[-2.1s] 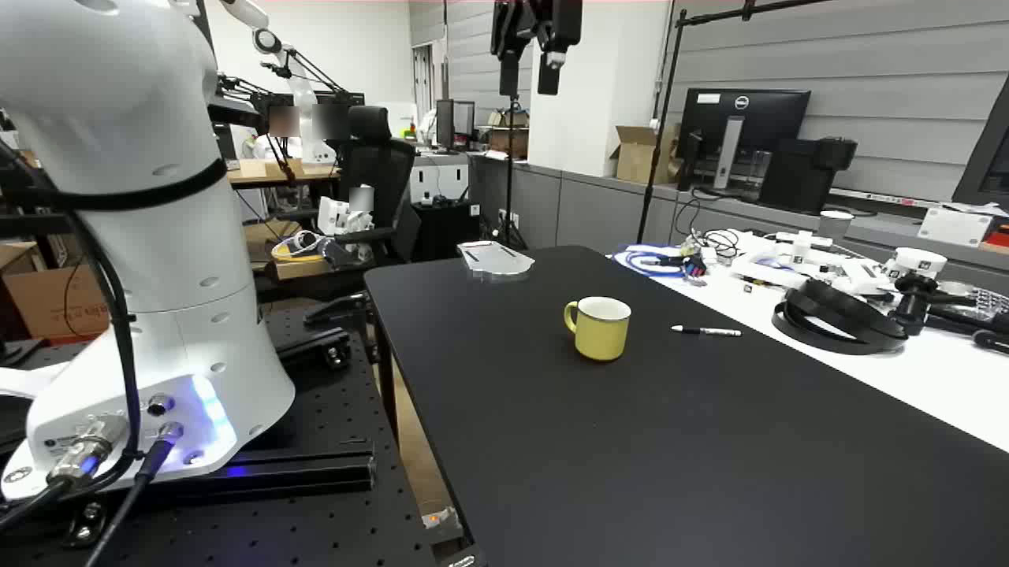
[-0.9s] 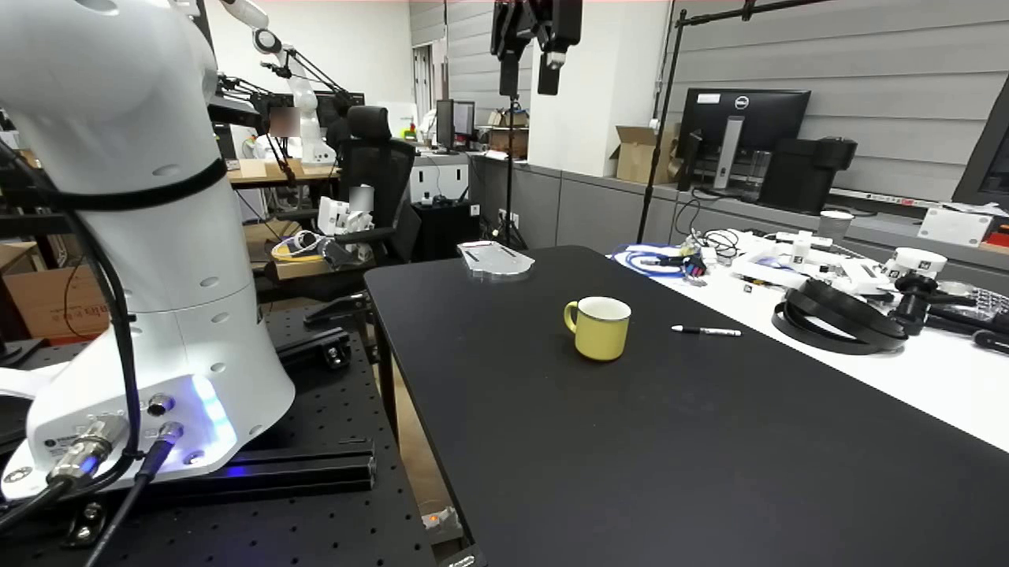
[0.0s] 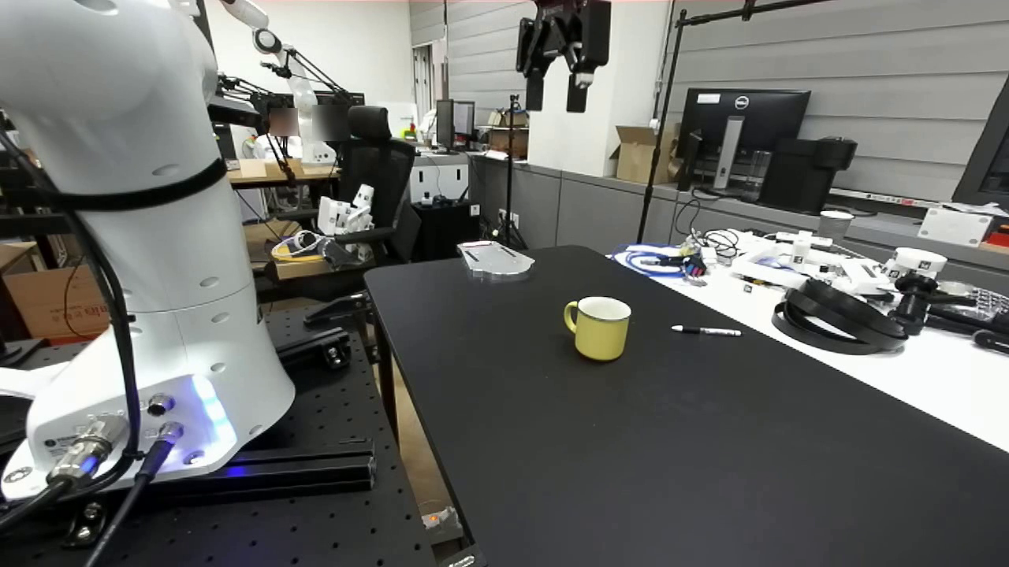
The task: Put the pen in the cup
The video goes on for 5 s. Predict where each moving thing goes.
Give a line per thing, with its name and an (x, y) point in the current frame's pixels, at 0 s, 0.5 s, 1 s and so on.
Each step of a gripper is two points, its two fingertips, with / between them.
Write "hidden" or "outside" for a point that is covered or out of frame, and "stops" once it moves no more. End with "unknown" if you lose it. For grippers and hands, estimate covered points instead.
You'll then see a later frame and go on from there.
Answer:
gripper: (577, 111)/(538, 110) (635, 121)/(591, 120) (708, 135)/(662, 133) (771, 142)/(731, 138) (774, 161)/(744, 152) (748, 197)/(721, 187) (751, 194)/(724, 185) (747, 213)/(721, 201) (732, 268)/(712, 252) (722, 300)/(705, 281) (712, 317)/(696, 296)

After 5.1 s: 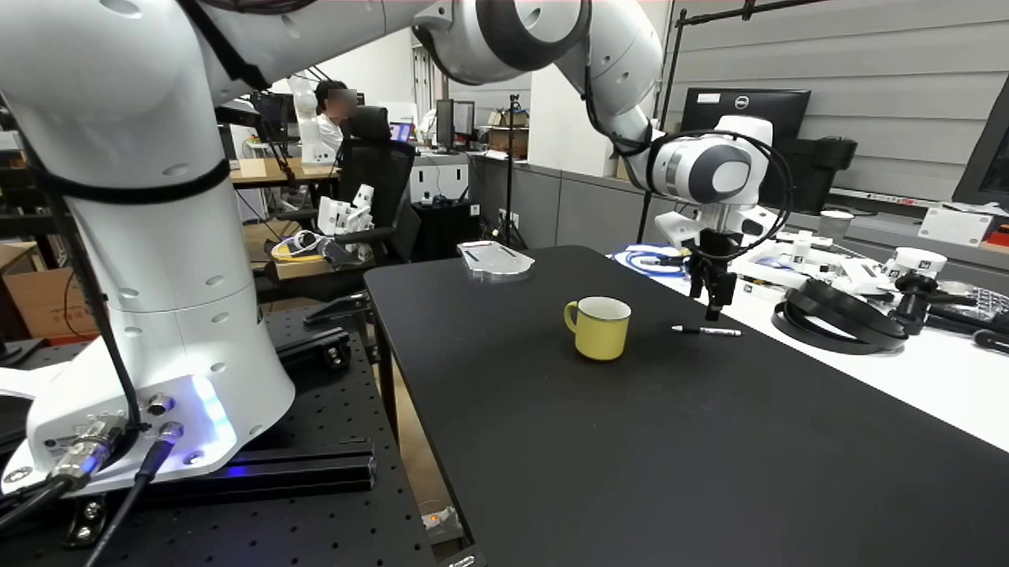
black and white marker pen: (706, 331) (706, 331) (706, 331) (706, 331) (716, 319) (731, 300) (716, 271) (665, 257) (626, 245) (610, 241) (604, 260)
gripper: (711, 318)/(695, 298) (706, 327)/(690, 306) (702, 334)/(687, 313) (698, 336)/(690, 323) (696, 331)/(694, 328) (719, 305)/(717, 303) (714, 266)/(712, 264) (653, 252)/(651, 251) (614, 237)/(613, 236) (606, 229)/(605, 228) (597, 253)/(596, 252)

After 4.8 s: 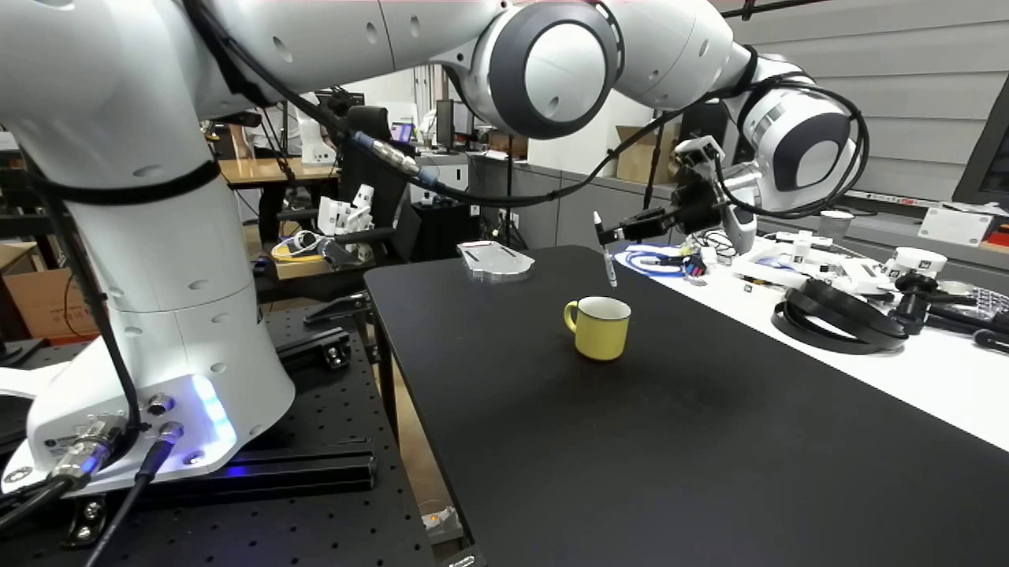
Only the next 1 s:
black and white marker pen: (605, 249) (601, 277) (597, 309)
gripper: (600, 241)/(599, 240) (595, 269)/(595, 267) (604, 261)/(604, 253)

